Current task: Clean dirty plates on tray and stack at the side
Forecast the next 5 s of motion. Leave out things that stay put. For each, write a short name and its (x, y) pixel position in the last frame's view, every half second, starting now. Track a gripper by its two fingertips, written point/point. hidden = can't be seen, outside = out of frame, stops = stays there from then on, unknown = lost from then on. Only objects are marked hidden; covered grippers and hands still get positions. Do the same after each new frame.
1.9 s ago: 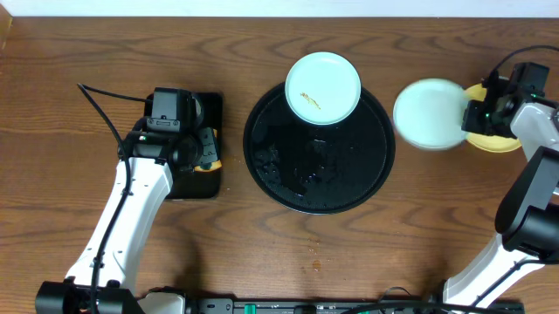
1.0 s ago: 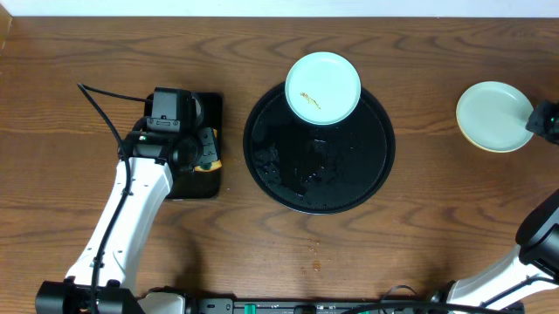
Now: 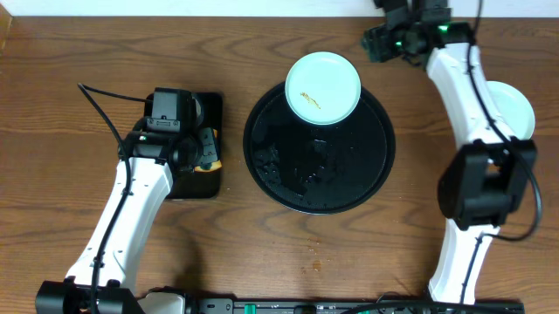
mint green plate: (323, 88) (322, 91) (320, 111) (317, 135) (313, 137) (309, 140) (309, 140) (309, 140) (309, 140) (309, 139) (305, 138)
robot's left gripper: (203, 147)/(205, 146) (203, 147)/(206, 147) (203, 147)/(206, 147) (203, 147)/(206, 147) (189, 139)/(191, 138) (171, 142)/(202, 140) (182, 139)/(210, 136) (187, 144)/(213, 141) (195, 154)/(203, 153) (194, 158)/(202, 157) (197, 156)/(199, 155)
robot's right gripper: (362, 43)/(385, 35) (351, 68)/(357, 66) (360, 104)/(360, 104) (344, 137)/(348, 137) (342, 137)/(350, 136) (343, 138)/(351, 136) (342, 137)/(351, 136) (342, 138)/(351, 136) (341, 138)/(351, 136) (343, 133)/(346, 132) (339, 139)/(339, 139)

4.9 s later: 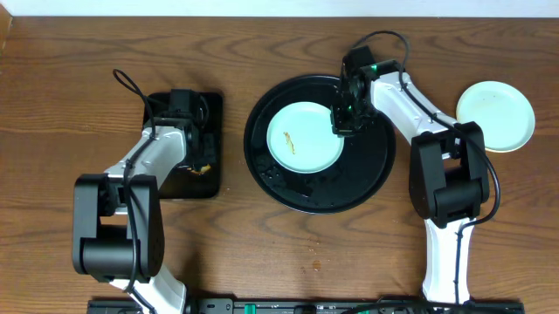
yellow and green sponge: (198, 154) (198, 154) (197, 150) (191, 127) (241, 119) (279, 120) (291, 130) (290, 134) (292, 130) (294, 125) (295, 124)
robot's left gripper: (197, 156)/(199, 156) (196, 155)/(198, 155) (196, 157)/(198, 157) (189, 128)/(191, 128) (226, 109)/(228, 108) (291, 117)/(293, 118) (288, 129)/(290, 129) (287, 134)/(289, 134) (292, 128)/(294, 128) (294, 118)/(296, 119) (292, 121)/(294, 121)
robot's right gripper: (340, 135)/(340, 135) (340, 145)/(347, 145) (342, 136)/(342, 136) (342, 140)/(342, 140) (343, 145)/(343, 145) (343, 145)/(343, 145) (343, 145)/(343, 145) (343, 141)/(343, 141) stops

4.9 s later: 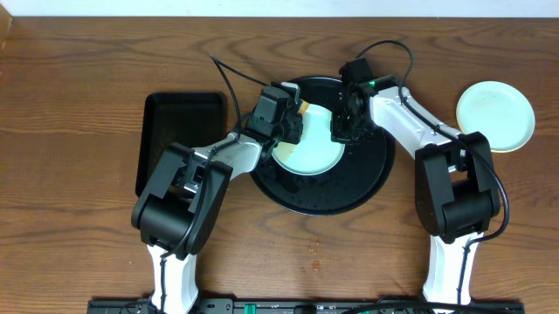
yellow and green sponge: (294, 122) (299, 131) (303, 140) (292, 124) (292, 131) (290, 131) (283, 121) (220, 136) (197, 152) (198, 156) (198, 157)
robot's left gripper: (293, 118)/(295, 119) (303, 142)/(305, 142) (304, 142)/(305, 142) (290, 117)/(292, 117) (294, 123)/(296, 123) (292, 142)/(295, 142) (284, 114)/(288, 114) (206, 136)/(210, 135) (188, 152)/(197, 150) (183, 157)/(202, 152) (177, 159)/(208, 150)
robot's right gripper: (342, 140)/(342, 140) (342, 140)/(342, 140) (342, 140)/(342, 140) (342, 140)/(342, 140) (342, 140)/(342, 140) (342, 140)/(342, 140) (330, 139)/(345, 140) (335, 139)/(344, 140) (335, 139)/(344, 140) (341, 139)/(341, 139) (349, 124)/(349, 124)

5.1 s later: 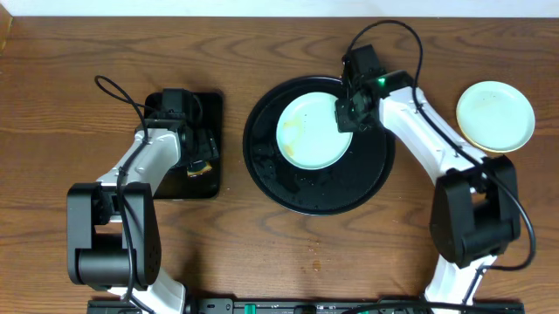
mint green plate: (314, 131) (326, 121) (325, 110) (321, 111) (323, 130) (318, 140) (311, 147) stops
yellow and green sponge: (198, 157) (198, 157) (198, 157) (198, 157) (198, 157) (198, 157) (198, 157) (198, 155) (188, 135) (210, 121) (257, 119)
robot's left gripper: (177, 159)/(208, 150) (177, 159)/(209, 150) (175, 160)/(210, 149) (175, 160)/(210, 149) (175, 160)/(210, 149) (175, 160)/(210, 149) (175, 154)/(211, 144) (194, 158)/(199, 156) (187, 137)/(188, 136) (183, 126)/(185, 125) (257, 108)/(259, 108)
robot's right gripper: (351, 120)/(351, 120) (355, 100)/(355, 100) (343, 93)/(343, 93) (338, 94)/(338, 94) (354, 116)/(354, 116) (350, 129)/(350, 129) (346, 135)/(346, 135) (345, 135)/(347, 135) (336, 137)/(355, 134) (335, 137)/(357, 134) (343, 139)/(346, 139)

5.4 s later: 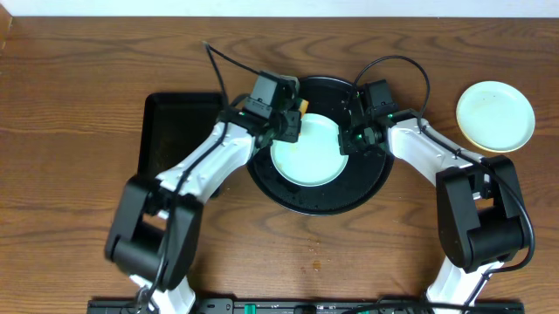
mint green plate: (309, 149) (309, 149) (309, 149) (309, 149) (309, 149) (308, 149) (317, 136) (325, 119) (325, 102) (327, 96) (322, 97)
yellow and green sponge: (293, 118) (298, 121) (305, 137) (299, 149) (284, 122) (222, 126) (195, 143) (181, 156) (179, 148) (182, 145) (185, 152)
robot's left gripper: (291, 120)/(293, 120) (297, 121)/(298, 122) (305, 139)/(306, 140) (292, 156)/(294, 156) (279, 133)/(280, 133) (216, 122)/(218, 122) (180, 151)/(182, 150) (177, 158)/(180, 156) (174, 147)/(178, 146) (179, 148)/(183, 146) (169, 154)/(197, 144)
robot's right gripper: (344, 142)/(344, 142) (343, 142)/(343, 142) (343, 141)/(343, 141) (343, 141)/(343, 141) (338, 142)/(348, 141) (343, 141)/(343, 141) (349, 132)/(349, 132) (351, 100)/(351, 100) (342, 85)/(342, 85) (343, 80)/(343, 80) (336, 83)/(336, 83)

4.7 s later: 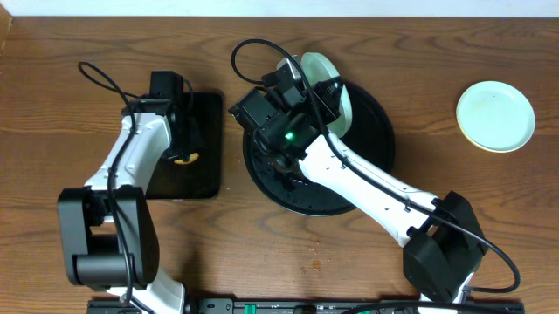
mint green plate: (326, 95) (319, 98) (389, 102) (460, 106) (501, 109) (499, 111) stops
robot's left gripper: (181, 148)/(185, 147) (167, 154)/(199, 143) stops
robot's right gripper: (340, 81)/(340, 81) (340, 81)/(340, 81) (412, 67)/(412, 67) outside (525, 121)/(536, 133) (493, 96)/(514, 108) (387, 89)/(426, 84) (364, 95)/(402, 85) (394, 76)/(444, 57) (472, 168)/outside (442, 176)/(516, 167)

